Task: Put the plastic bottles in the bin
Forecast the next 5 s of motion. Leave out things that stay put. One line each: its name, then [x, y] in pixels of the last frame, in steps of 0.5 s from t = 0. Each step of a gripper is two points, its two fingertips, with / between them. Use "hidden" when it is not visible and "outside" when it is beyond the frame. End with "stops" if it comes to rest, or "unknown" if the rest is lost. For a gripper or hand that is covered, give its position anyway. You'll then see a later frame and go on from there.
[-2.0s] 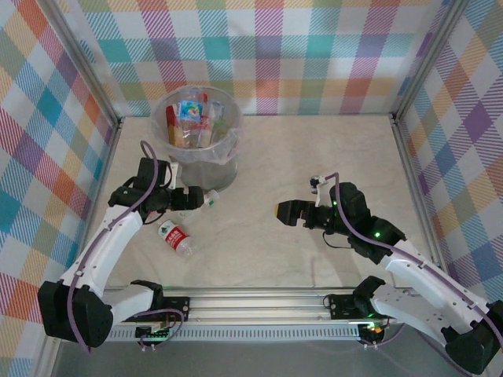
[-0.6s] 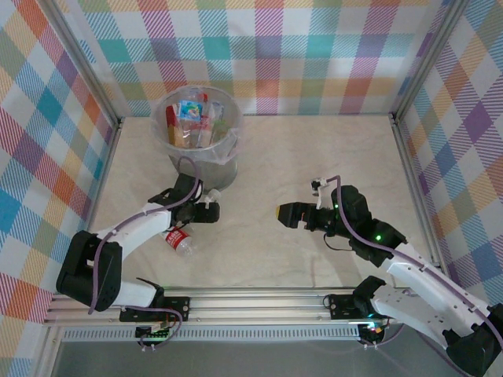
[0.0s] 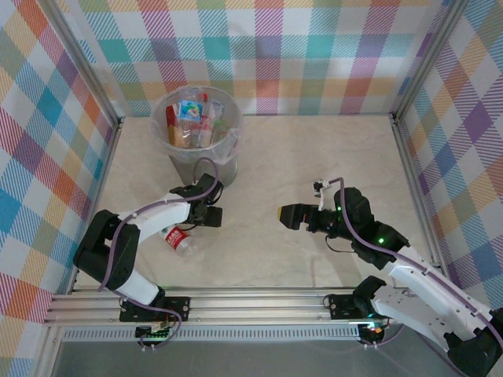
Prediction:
clear bottle with white cap: hidden [211, 221] [226, 206] [226, 179] [197, 138] [170, 113] [168, 115] [169, 117] [167, 119] [162, 121] [164, 123]
robot's left gripper: [192, 217]/[214, 219] [206, 221]/[220, 223] [225, 218]/[240, 220] [227, 195]/[242, 197] [183, 145]/[199, 144] [156, 122]/[172, 117] [158, 121]/[173, 116] [163, 122]/[178, 114] [156, 127]/[177, 117] [142, 124]/[163, 114] [152, 123]/[167, 115]
robot's right gripper: [279, 211]/[298, 211] [279, 213]/[299, 212] [277, 212]/[296, 206] [281, 212]/[298, 202] [284, 209]/[300, 198] [285, 206]/[302, 198] [289, 206]/[306, 200] [287, 205]/[305, 200] stops

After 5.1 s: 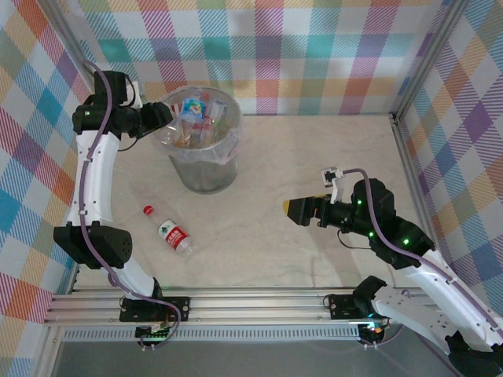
bottle with red cap and red label: [171, 232] [171, 232] [171, 232] [171, 232] [171, 232] [172, 231] [173, 230] [181, 224] [192, 220] [201, 219] [205, 217]
robot's left gripper: [154, 125]/[168, 118] [152, 124]/[168, 116] [140, 156]/[163, 144] [145, 231]/[167, 214] [157, 247]/[178, 228] [168, 242]/[186, 225] [173, 239]/[186, 227] [177, 228]/[186, 217] [194, 227]/[202, 216] [202, 227]/[210, 215] [202, 225]/[209, 213]
robot's right gripper: [285, 203]/[303, 200] [285, 203]/[303, 200] [284, 205]/[302, 201] [280, 210]/[299, 205] [279, 213]/[297, 208] [279, 214]/[297, 210] [278, 217]/[297, 213] [260, 225]/[278, 221] [226, 234]/[244, 228] [208, 235]/[227, 229] [210, 233]/[223, 229]

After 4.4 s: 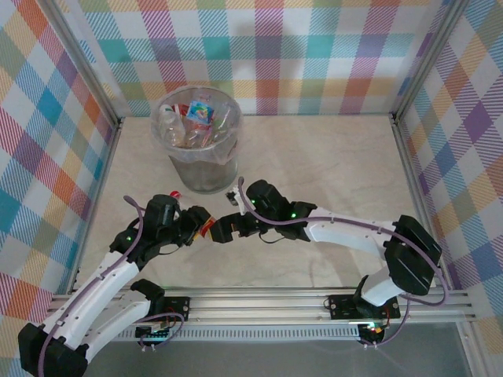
clear bottle with white cap: [171, 126] [171, 126] [171, 126] [171, 126] [172, 126] [172, 125] [174, 123] [179, 117] [188, 111] [195, 107] [196, 106]
bottle with red cap and red label: [200, 219] [204, 217] [208, 216] [218, 215] [247, 203] [272, 193] [277, 189] [276, 167] [276, 140] [271, 118] [256, 106]
grey bin with plastic liner: [199, 139] [199, 139] [199, 139] [199, 139] [199, 139] [200, 139] [202, 137] [206, 133] [214, 131] [219, 130] [219, 130]
robot's left gripper: [201, 228]/[209, 217] [202, 225]/[209, 213] [200, 227]/[210, 210] [194, 212]/[208, 190] [183, 174]/[200, 152] [188, 162]/[203, 144] [192, 157]/[202, 145] [188, 153]/[195, 145] [189, 147]/[195, 143] [190, 142]/[199, 136] [184, 144]/[204, 129]
robot's right gripper: [209, 234]/[228, 227] [209, 233]/[223, 230] [210, 233]/[222, 229] [229, 233]/[241, 230] [262, 225]/[275, 223] [277, 217]/[292, 215] [283, 216]/[298, 213] [284, 193]/[298, 190] [282, 167]/[297, 165] [276, 139]/[290, 138] [262, 129]/[276, 129]

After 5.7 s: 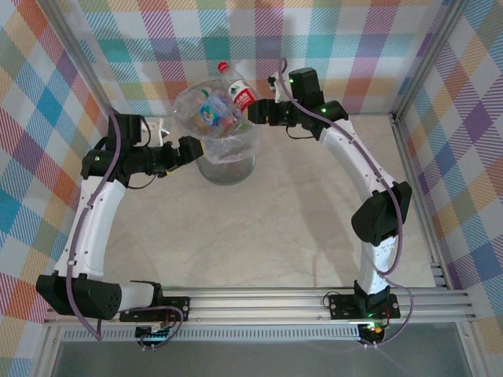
bottle with red cap and red label: [240, 93] [238, 99] [239, 98] [237, 97] [235, 97] [233, 96] [231, 96] stops
robot's left gripper: [183, 163]/[204, 152] [183, 167]/[204, 157] [181, 171]/[203, 161] [180, 173]/[202, 163] [180, 175]/[201, 166] [178, 175]/[200, 166] [178, 175]/[200, 166] [178, 175]/[200, 166] [178, 175]/[200, 166] [176, 175]/[199, 166] [172, 166]/[196, 160]
robot's right gripper: [247, 114]/[260, 114] [244, 114]/[261, 114] [248, 109]/[264, 108] [247, 116]/[260, 114] [243, 124]/[257, 121] [252, 126]/[269, 122] [253, 110]/[268, 108] [245, 107]/[259, 106] [244, 114]/[257, 113] [250, 115]/[264, 114] [264, 126]/[287, 120]

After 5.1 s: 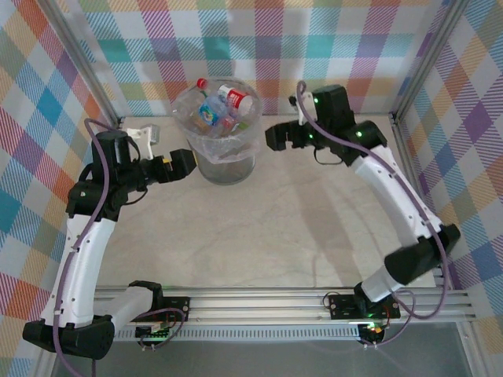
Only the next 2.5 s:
robot's left gripper: [170, 162]/[195, 157] [158, 184]/[186, 179] [146, 201]/[176, 197] [148, 201]/[176, 197] [158, 192]/[185, 191] [162, 184]/[188, 184]
robot's right gripper: [269, 135]/[296, 128] [304, 186]/[332, 180] [329, 189]/[359, 189] [336, 189]/[364, 190] [333, 180]/[359, 181] [332, 179]/[358, 179]

